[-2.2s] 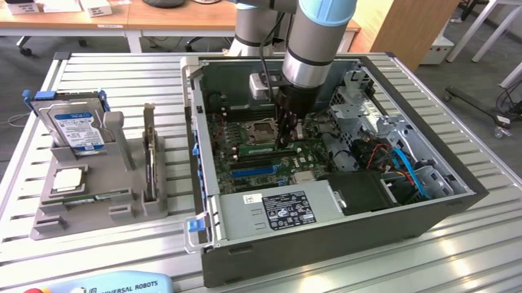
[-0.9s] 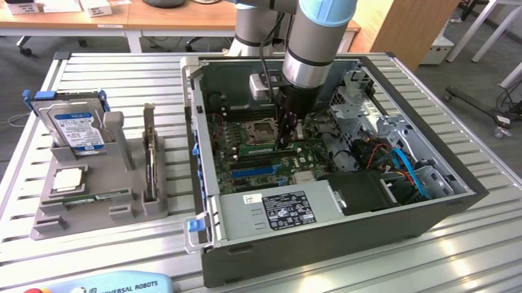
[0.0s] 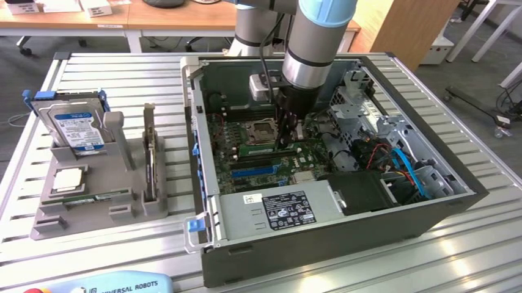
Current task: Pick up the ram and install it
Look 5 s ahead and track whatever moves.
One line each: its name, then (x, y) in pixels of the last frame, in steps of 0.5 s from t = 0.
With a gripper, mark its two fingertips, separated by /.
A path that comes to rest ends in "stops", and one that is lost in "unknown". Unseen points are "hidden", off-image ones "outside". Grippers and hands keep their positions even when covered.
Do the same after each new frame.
gripper: (280, 147)/(280, 147) (280, 147)/(280, 148) (280, 148)/(280, 148) (280, 148)/(280, 149) (280, 148)/(280, 149) (279, 147)/(280, 150) (279, 146)/(280, 150) (280, 144)/(281, 147) (281, 141)/(282, 144) (282, 137)/(283, 140) (283, 133)/(285, 136)

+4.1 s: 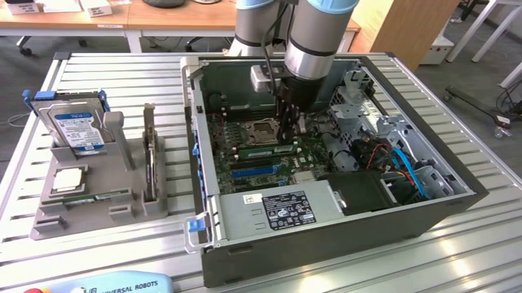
gripper: (281, 140)/(282, 143) (282, 136)/(284, 139) (284, 132)/(285, 135) (285, 129)/(286, 132) (285, 126)/(287, 129) stops

